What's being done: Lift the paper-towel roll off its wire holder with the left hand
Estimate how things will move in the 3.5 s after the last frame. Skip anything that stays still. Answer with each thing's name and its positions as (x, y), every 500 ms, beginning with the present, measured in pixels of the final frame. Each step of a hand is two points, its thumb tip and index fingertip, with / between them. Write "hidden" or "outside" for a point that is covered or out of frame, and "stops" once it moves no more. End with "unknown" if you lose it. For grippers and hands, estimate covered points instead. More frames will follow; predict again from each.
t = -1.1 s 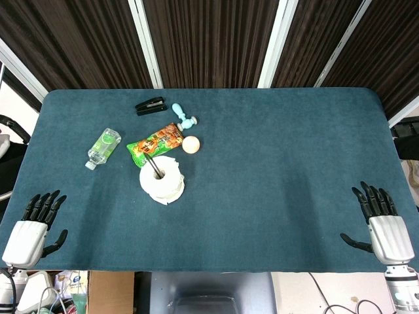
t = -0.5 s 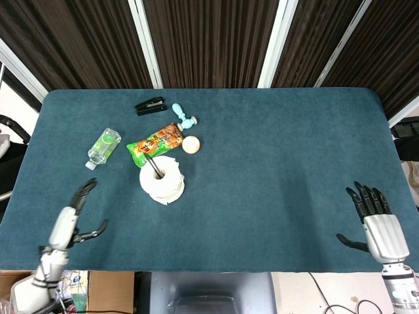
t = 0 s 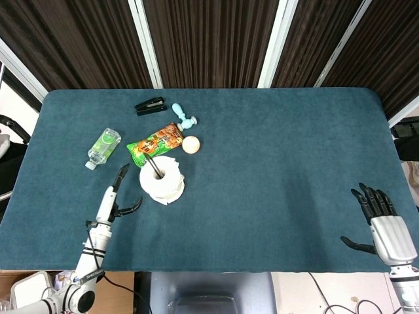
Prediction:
white paper-towel roll: (162, 180) (162, 180) (164, 179) (165, 176) (156, 157) (131, 131) (97, 139) (119, 173)
black wire holder: (162, 178) (162, 178) (164, 177) (166, 177) (169, 174) stops
left robot hand: (141, 197)/(128, 166) (156, 196)/(144, 163) (161, 194)/(148, 161) (161, 190)/(149, 158) (151, 175)/(136, 141) (126, 155)/(104, 115) (96, 160)/(72, 124) (117, 190)/(103, 158)

